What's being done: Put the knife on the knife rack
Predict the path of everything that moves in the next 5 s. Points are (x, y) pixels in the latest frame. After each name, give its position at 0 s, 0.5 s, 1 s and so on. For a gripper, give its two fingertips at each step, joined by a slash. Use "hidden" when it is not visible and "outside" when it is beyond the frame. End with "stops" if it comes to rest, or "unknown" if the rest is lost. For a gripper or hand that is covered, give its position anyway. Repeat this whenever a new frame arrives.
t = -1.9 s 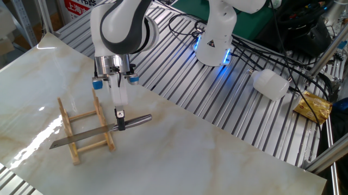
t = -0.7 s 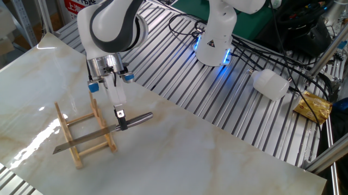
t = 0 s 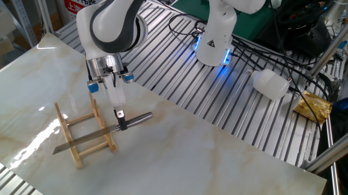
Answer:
steel knife: (103, 132) (103, 132) (103, 132) (104, 133) (107, 134) (114, 136) stops
gripper: (125, 128)/(126, 130) (124, 128)/(125, 130) (124, 128)/(125, 130) (124, 128)/(125, 130) (124, 128)/(125, 130) (122, 125)/(125, 132) (121, 124)/(124, 133) (123, 123)/(127, 134) (123, 121)/(130, 135) (123, 119)/(131, 136) (122, 118)/(133, 138)

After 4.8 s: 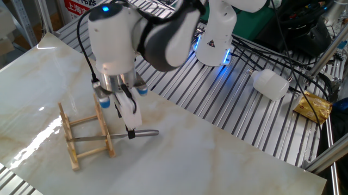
gripper: (123, 118)/(132, 136) (122, 118)/(133, 139) (120, 118)/(132, 141) (117, 119)/(129, 144) (114, 121)/(125, 146) (115, 121)/(125, 146) (115, 121)/(125, 146) (115, 121)/(125, 146) (115, 121)/(125, 146) (115, 121)/(125, 146) (123, 135)/(123, 135)

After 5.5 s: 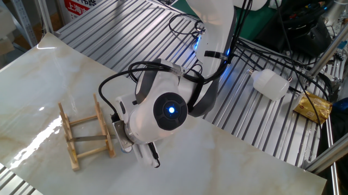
gripper: (123, 135)/(123, 135) (123, 135)/(123, 135) (122, 132)/(125, 139) (120, 125)/(130, 149) stops

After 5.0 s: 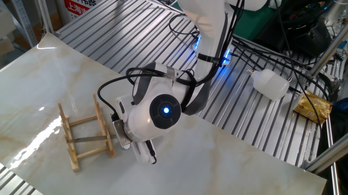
steel knife: (114, 136) (114, 138) (110, 138) (109, 138) (107, 138) (105, 140) (101, 141) (98, 141) stops
gripper: (120, 124)/(129, 147) (124, 135)/(124, 136) (120, 136)/(120, 136) (117, 136)/(117, 136) (115, 137)/(115, 137) (113, 137)/(113, 137) (108, 138)/(108, 138) (105, 140)/(105, 140) stops

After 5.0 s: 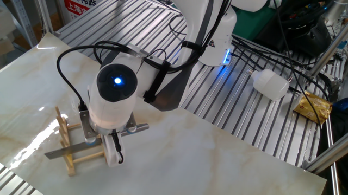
gripper: (104, 139)/(104, 139) (103, 136)/(103, 136) (103, 138)/(103, 138) (102, 138)/(102, 138) (102, 139)/(102, 139) (101, 139)/(101, 139) (101, 139)/(101, 139) (101, 139)/(101, 139) (101, 139)/(101, 139) (101, 139)/(101, 139) (99, 126)/(106, 151)

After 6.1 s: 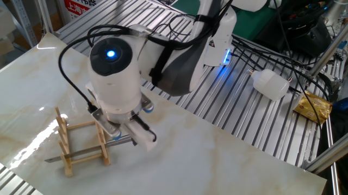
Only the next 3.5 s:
gripper: (110, 125)/(124, 148) (110, 125)/(124, 148) (123, 132)/(127, 139) (137, 132)/(137, 132) (150, 126)/(150, 126) (154, 120)/(154, 120) (155, 118)/(155, 118) (157, 113)/(157, 113)

